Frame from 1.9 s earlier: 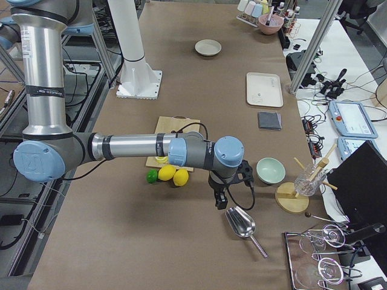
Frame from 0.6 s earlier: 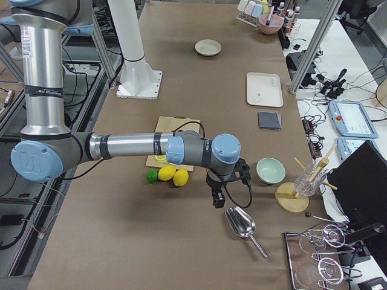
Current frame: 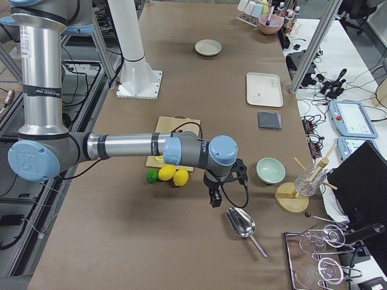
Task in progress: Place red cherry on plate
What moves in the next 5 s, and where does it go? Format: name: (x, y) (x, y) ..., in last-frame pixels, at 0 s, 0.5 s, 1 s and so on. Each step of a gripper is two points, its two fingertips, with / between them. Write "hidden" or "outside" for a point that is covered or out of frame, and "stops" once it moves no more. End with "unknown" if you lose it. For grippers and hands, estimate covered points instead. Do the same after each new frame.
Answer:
robot's left gripper: outside (209, 2)/(209, 4) (211, 9)/(208, 11) (208, 19)/(205, 18) (206, 26)/(203, 26) (205, 32)/(202, 33) (207, 35)/(205, 36) (207, 40)/(205, 41) (207, 42)/(205, 43) stops
robot's right gripper: (208, 181)/(213, 203) (209, 181)/(212, 203) (212, 177)/(215, 198) stops

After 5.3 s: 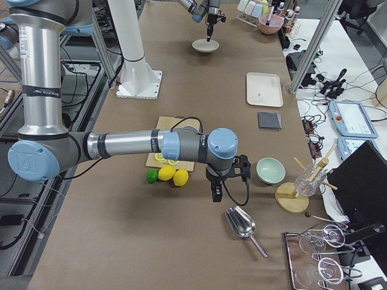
round cream plate: (206, 45) (210, 46) (211, 50) (205, 63) (199, 76) (198, 80) (199, 81) (200, 82) hidden hidden (200, 82)
robot's left gripper: (204, 43)/(204, 43) (206, 42)/(206, 42) (209, 47)/(209, 47) (199, 66)/(199, 66) (197, 71)/(197, 71) (200, 75)/(200, 75) (202, 74)/(201, 76) (210, 56)/(210, 59) (217, 32)/(218, 33) (217, 16)/(217, 18) (214, 7)/(215, 9)
robot's right gripper: (213, 176)/(215, 197) (213, 176)/(215, 198) (216, 173)/(219, 195) (220, 173)/(223, 194) (219, 175)/(222, 197) (218, 176)/(220, 198) (217, 176)/(220, 198) (225, 161)/(227, 182) (227, 132)/(231, 149) (216, 105)/(220, 119) (193, 98)/(196, 113)

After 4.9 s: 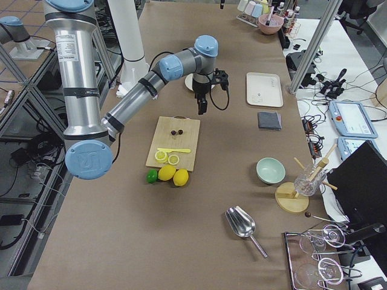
dark red cherry pair: (177, 132) (177, 132) (177, 132) (177, 132) (177, 132) (177, 132) (177, 132) (177, 132) (183, 121) (195, 96) (198, 81)
robot's left gripper: (216, 9)/(216, 11) (212, 5)/(212, 8) (212, 6)/(212, 9) (211, 6)/(212, 9) (211, 5)/(211, 8) (209, 4)/(210, 7) stops
robot's right gripper: (197, 99)/(201, 114) (187, 97)/(188, 111) (180, 108)/(181, 120) (178, 122)/(179, 134) (175, 130)/(176, 142) (173, 127)/(174, 137) (172, 130)/(172, 135) (172, 132)/(172, 134) (175, 122)/(175, 124) (191, 89)/(191, 91) (198, 70)/(198, 72)

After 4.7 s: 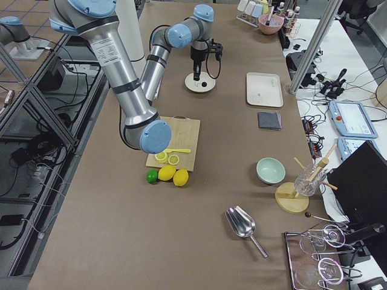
dark red cherry pair: (201, 83) (195, 79) (192, 77) (194, 78) (196, 79) stops
robot's left gripper: (208, 2)/(209, 5) (208, 2)/(208, 4) (205, 2)/(206, 5) (201, 2)/(202, 5) (200, 2)/(201, 5) (200, 1)/(201, 4) (200, 1)/(201, 4) (200, 0)/(201, 3) outside outside outside
robot's right gripper: (196, 78)/(196, 80) (194, 70)/(194, 71) (186, 75)/(187, 76) (186, 73)/(186, 75) (191, 77)/(191, 78) (194, 77)/(195, 81) (197, 74)/(198, 83) (214, 96)/(217, 107) (224, 128)/(228, 144) (220, 152)/(225, 170) (219, 161)/(224, 180)

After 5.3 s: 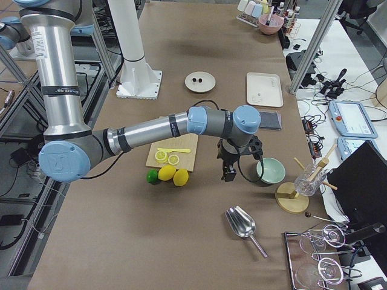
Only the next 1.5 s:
robot's right gripper: (219, 159)/(224, 179) (220, 162)/(225, 182) (219, 169)/(224, 189) (206, 184)/(211, 205)

